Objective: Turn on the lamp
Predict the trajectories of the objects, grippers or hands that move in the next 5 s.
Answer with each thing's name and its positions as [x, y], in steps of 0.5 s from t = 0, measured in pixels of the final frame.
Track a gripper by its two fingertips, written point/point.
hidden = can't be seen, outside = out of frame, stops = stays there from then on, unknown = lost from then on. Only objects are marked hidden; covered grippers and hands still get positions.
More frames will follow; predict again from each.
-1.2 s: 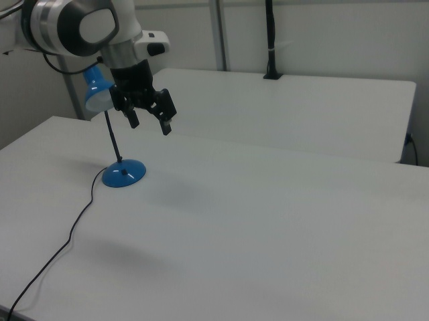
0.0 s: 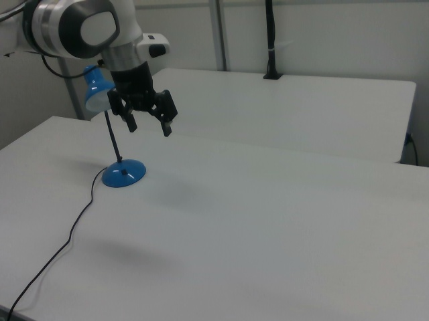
gripper: [168, 134]/[136, 131] [162, 152]/[126, 154] [137, 172]/[125, 170] [118, 169]/[118, 169] [120, 164]/[120, 164] [123, 169]/[123, 169] [125, 169]/[124, 169] [125, 168]/[125, 168] [125, 168]/[125, 168] [124, 166]/[124, 166] [116, 173]/[116, 173]

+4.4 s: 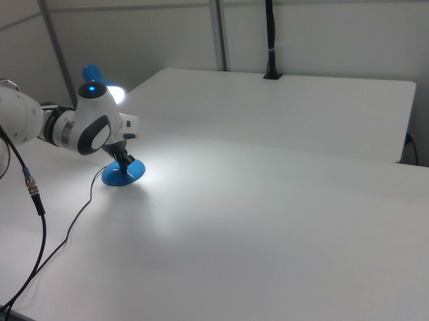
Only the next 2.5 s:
gripper: [124, 167]/[124, 167] [116, 173]/[116, 173] [135, 168]/[127, 165] [162, 141]/[135, 134] [173, 135]/[142, 130] unknown

